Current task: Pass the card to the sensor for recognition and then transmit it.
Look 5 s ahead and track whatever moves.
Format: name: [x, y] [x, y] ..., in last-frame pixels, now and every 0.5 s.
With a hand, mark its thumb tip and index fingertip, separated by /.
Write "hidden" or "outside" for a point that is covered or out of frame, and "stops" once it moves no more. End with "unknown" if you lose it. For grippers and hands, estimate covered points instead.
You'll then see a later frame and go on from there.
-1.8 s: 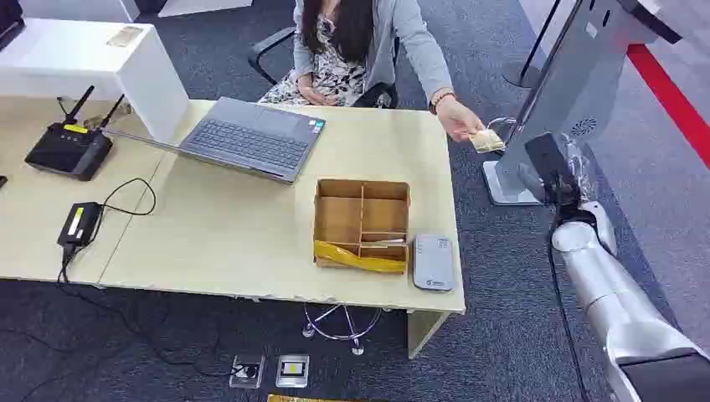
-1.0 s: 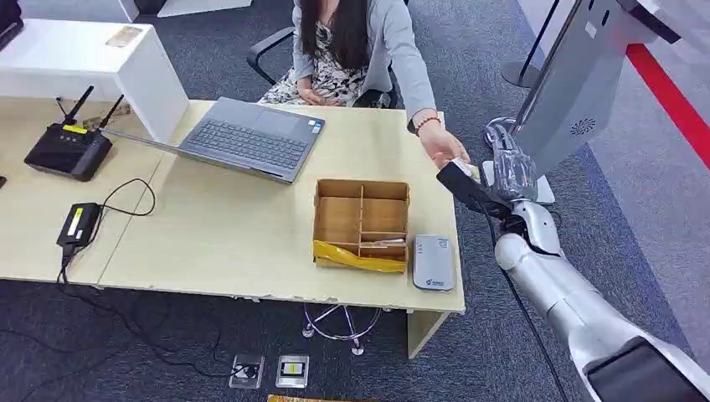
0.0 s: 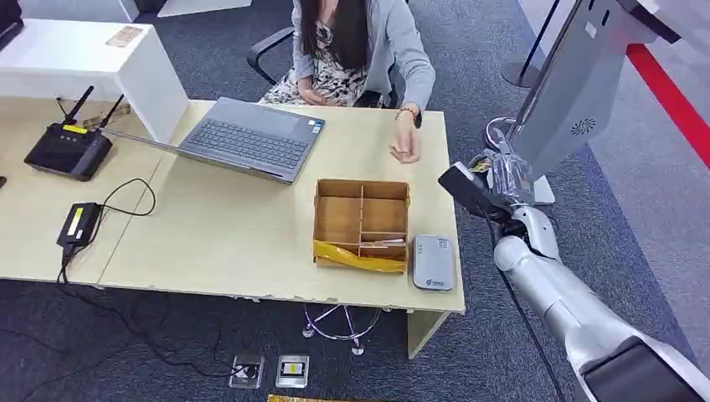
yellow printed card: [478, 168] [481, 191] [480, 214] [461, 234] [454, 247] [456, 255] [459, 258] [460, 252] [455, 215] [433, 174] [390, 152]
five-fingered robot hand: [474, 173]/[473, 163] [476, 197]/[475, 187] [474, 219]/[473, 209] [456, 239]/[453, 228] [448, 253]/[445, 242] [450, 261]/[447, 251] [453, 263]/[450, 253] [454, 257]/[451, 247] [449, 222]/[445, 211] [430, 182]/[423, 170] [394, 169]/[390, 146]
human hand on the left: [330, 98]/[337, 103] [312, 92]/[311, 100] [298, 87]/[291, 97] [298, 86]/[294, 96] [298, 86]/[294, 96] [298, 86]/[294, 96] [298, 86]/[294, 96] [298, 86]/[294, 96] [312, 91]/[316, 99] [325, 97]/[336, 103] [324, 99]/[334, 103]
human hand on the right: [404, 151]/[394, 154] [338, 118]/[330, 124] [288, 90]/[281, 99] [295, 87]/[291, 97] [295, 84]/[290, 94] [295, 84]/[290, 94] [294, 85]/[289, 95] [293, 86]/[288, 96] [353, 108]/[347, 118] [409, 135]/[403, 144] [392, 140]/[387, 147]

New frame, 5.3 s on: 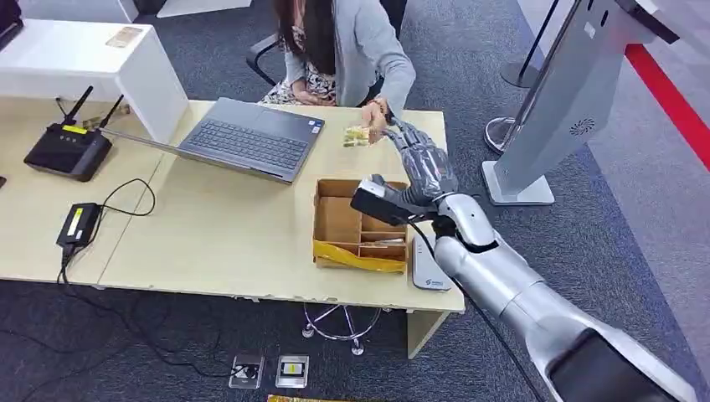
five-fingered robot hand: [375, 178]/[386, 130] [388, 196]/[405, 139] [400, 220]/[418, 160] [413, 244]/[429, 184] [378, 278]/[391, 218] [367, 289]/[368, 231] [359, 285]/[361, 228] [353, 273]/[355, 213] [359, 271]/[363, 212] [353, 275]/[358, 218] [352, 276]/[356, 223]
human hand on the left: [323, 99]/[333, 103] [312, 94]/[315, 102] [306, 91]/[308, 101] stops
human hand on the right: [366, 126]/[366, 137] [312, 100]/[308, 106] [296, 87]/[290, 94] [288, 78]/[283, 86] [296, 81]/[292, 90] stops

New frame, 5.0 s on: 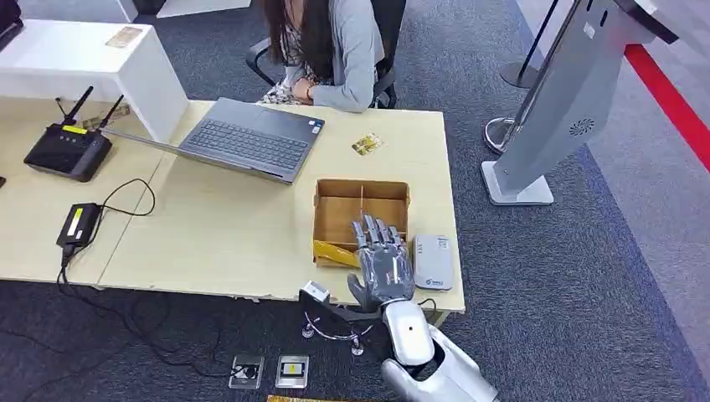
yellow printed card: hidden hidden hidden [385, 242] [384, 242] [384, 241] [384, 241] [383, 241] [380, 237] [377, 229] [374, 218]
five-fingered robot hand: [352, 276]/[356, 223] [360, 269]/[365, 218] [364, 265]/[369, 215] [369, 264]/[375, 214] [373, 263]/[382, 212] [375, 260]/[385, 209] [373, 255]/[382, 209] [373, 250]/[379, 216] [369, 246]/[376, 211] [368, 236]/[374, 207] [368, 225]/[373, 200]

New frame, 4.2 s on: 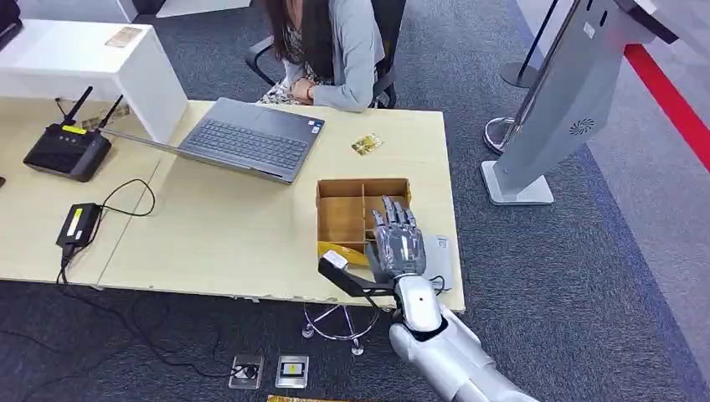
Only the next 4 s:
yellow printed card: [379, 235] [376, 224] [373, 213] [369, 202] [361, 182] [352, 162] [345, 146] stops
five-fingered robot hand: [368, 243]/[375, 212] [368, 232]/[373, 204] [368, 220]/[372, 197] [367, 209]/[371, 189] [358, 190]/[362, 167] [349, 171]/[354, 145] [358, 158]/[365, 130] [442, 167]/[456, 139] [526, 175]/[547, 149]
human hand on the left: [304, 89]/[305, 99] [304, 89]/[305, 99] [304, 89]/[305, 99] [304, 89]/[305, 99] [309, 92]/[312, 100] [313, 95]/[319, 102] [318, 98]/[326, 103] stops
human hand on the right: [296, 82]/[292, 91] [296, 82]/[292, 91] [296, 82]/[292, 91] [296, 82]/[292, 91] [313, 102]/[307, 113] [330, 122]/[323, 135] [344, 137]/[337, 152] [347, 133]/[349, 148] [349, 130]/[361, 144]

